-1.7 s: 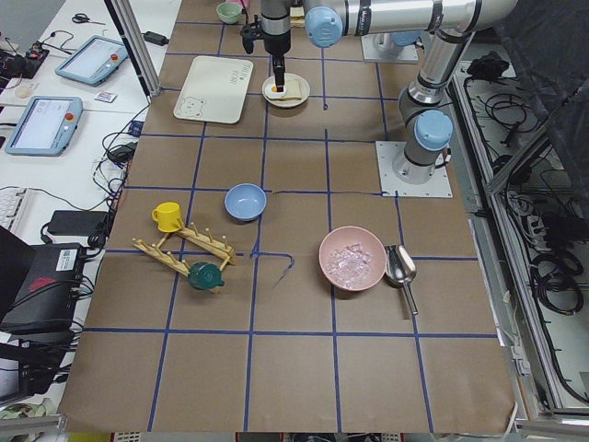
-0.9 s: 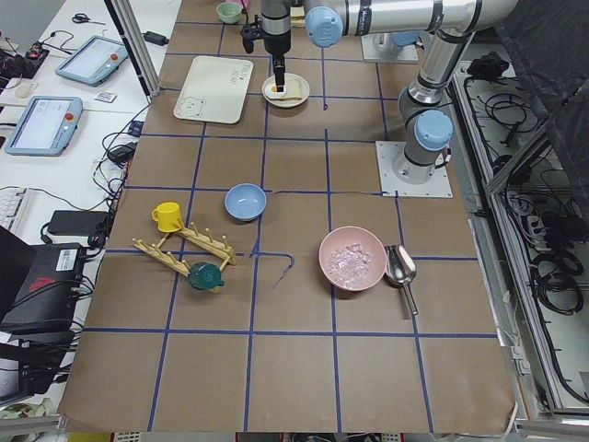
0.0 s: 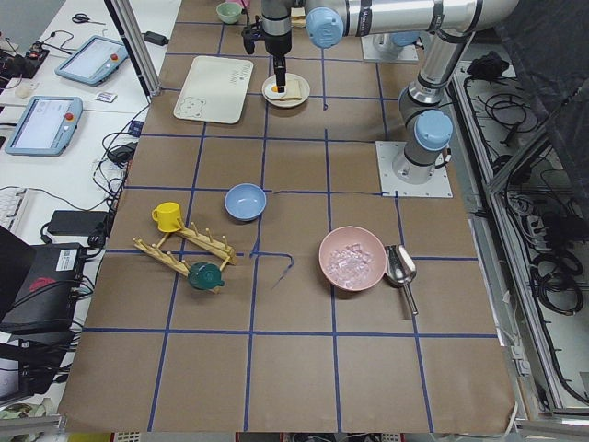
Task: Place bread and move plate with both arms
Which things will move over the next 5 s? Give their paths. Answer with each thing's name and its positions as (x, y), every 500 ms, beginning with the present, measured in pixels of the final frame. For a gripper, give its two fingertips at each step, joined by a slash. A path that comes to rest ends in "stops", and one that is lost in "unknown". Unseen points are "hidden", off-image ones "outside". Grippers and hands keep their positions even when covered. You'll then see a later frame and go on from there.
robot's right gripper: outside outside outside (280, 16)/(279, 1) (286, 24)/(285, 10) (287, 24)/(286, 11) (287, 24)/(286, 12) (288, 22)/(287, 11) (290, 20)/(289, 11) (292, 20)/(292, 16) (292, 18)/(292, 17)

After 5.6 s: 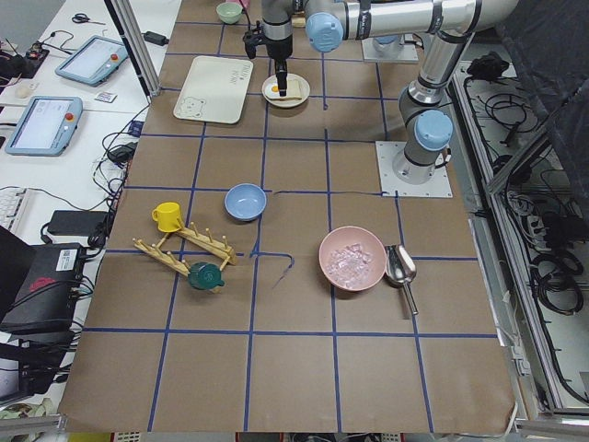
plain bread slice: (294, 12) (294, 14) (293, 16) (293, 18) (290, 32) (286, 48) (283, 64) (279, 74) (275, 84) stops
robot's right gripper: (292, 15)/(292, 15) (291, 10)/(291, 10) (290, 3)/(290, 2) outside outside (289, 37)/(289, 36) (285, 55)/(285, 55) (280, 66)/(280, 66) (282, 71)/(282, 66) (274, 52)/(274, 38) (268, 15)/(268, 2)

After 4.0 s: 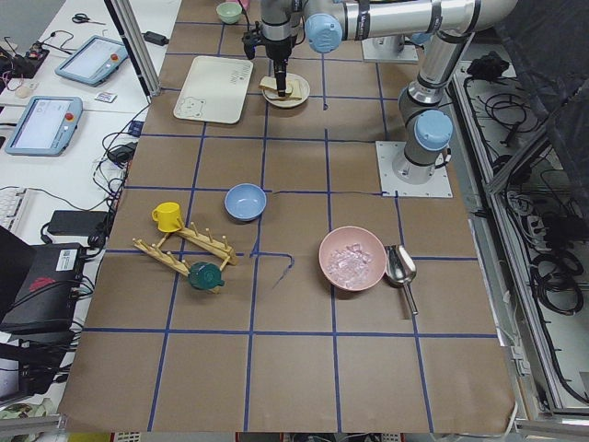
cream round plate: (285, 90) (285, 90) (285, 90) (285, 90) (285, 90) (285, 90) (285, 90) (285, 90) (285, 90) (274, 86) (250, 81)
robot's left gripper: (283, 98)/(281, 79) (283, 97)/(280, 78) (282, 102)/(279, 83) (274, 110)/(272, 91) (269, 112)/(269, 93) (273, 112)/(275, 100) (281, 113)/(282, 102) (284, 116)/(284, 107) (285, 108)/(285, 107) (277, 104)/(277, 103) (252, 98)/(252, 97)
robot's right gripper: (282, 71)/(282, 66) (273, 50)/(273, 35) (268, 13)/(268, 1) outside outside outside stops

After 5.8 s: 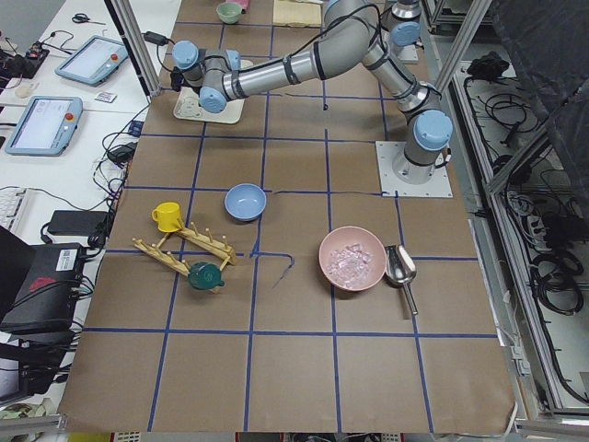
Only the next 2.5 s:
robot's left gripper: (212, 102)/(212, 102) (210, 102)/(210, 101) (211, 103)/(212, 93) (210, 102)/(213, 81) (219, 95)/(221, 74) (247, 88)/(246, 67)

